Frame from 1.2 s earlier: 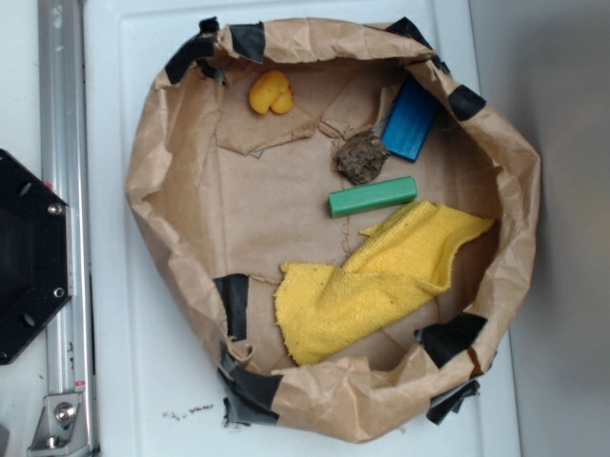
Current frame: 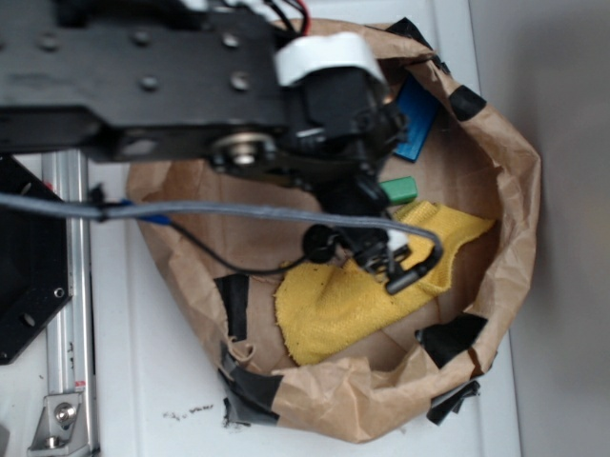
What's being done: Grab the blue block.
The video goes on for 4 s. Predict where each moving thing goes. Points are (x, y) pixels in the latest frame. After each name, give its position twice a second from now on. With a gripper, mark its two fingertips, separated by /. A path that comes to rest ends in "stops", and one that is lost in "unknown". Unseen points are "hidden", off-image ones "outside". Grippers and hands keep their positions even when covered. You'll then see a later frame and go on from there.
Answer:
blue block: (412, 118) hidden (412, 119) (413, 122) (416, 126) (415, 131) (392, 179) (386, 221) (400, 219)
green block: (373, 196) (371, 194) (368, 191) (367, 191) (367, 190) (367, 190) (330, 214) (295, 236) (295, 235)
yellow cloth: (374, 281) (374, 281) (374, 281) (374, 280) (376, 280) (376, 280) (374, 301) (373, 326) (372, 331)
robot's right gripper: (329, 133)/(384, 221) (371, 123)/(430, 190) (382, 83)/(444, 143) (368, 60)/(434, 116) (380, 79)/(442, 131) (390, 109)/(437, 151) (369, 154)/(410, 201) (361, 213)/(392, 276) (357, 210)/(378, 278)

